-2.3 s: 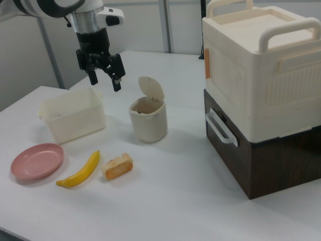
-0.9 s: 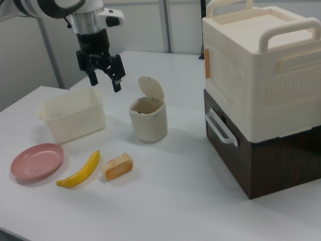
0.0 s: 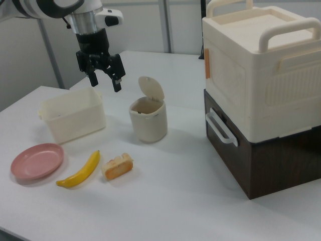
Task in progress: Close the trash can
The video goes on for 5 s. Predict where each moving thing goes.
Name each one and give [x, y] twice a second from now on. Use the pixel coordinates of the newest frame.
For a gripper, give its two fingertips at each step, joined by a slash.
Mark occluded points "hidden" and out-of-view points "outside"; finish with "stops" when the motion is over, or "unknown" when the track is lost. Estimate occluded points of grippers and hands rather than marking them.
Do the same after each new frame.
small cream trash can: [149, 115] [149, 115] [149, 115] [149, 115] [149, 115] [149, 115] [150, 115] [153, 115] [156, 116] [159, 116] [160, 119]
gripper: [118, 90]/[97, 86] [118, 90]/[97, 86] [121, 94]/[100, 89] [115, 93]/[104, 92] [123, 101]/[123, 101] [141, 78]/[141, 78] [154, 65]/[154, 65] [154, 67]/[154, 67] [154, 80]/[154, 80] [157, 91]/[157, 91] [165, 89]/[165, 89]

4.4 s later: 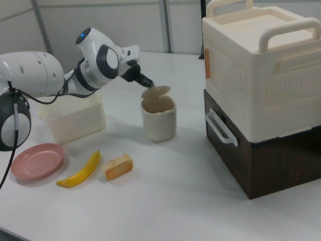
small cream trash can: [159, 116] [160, 119] [160, 122] [159, 122] [157, 123] stops
gripper: [156, 90]/[156, 90] [164, 89]/[164, 89] [167, 100]/[167, 100] [167, 107]/[167, 107] [164, 107]/[164, 107] [160, 109]/[160, 109] [161, 109]/[161, 109] [155, 90]/[155, 90] [116, 90]/[116, 90] [106, 90]/[98, 88] [108, 88]/[84, 83]

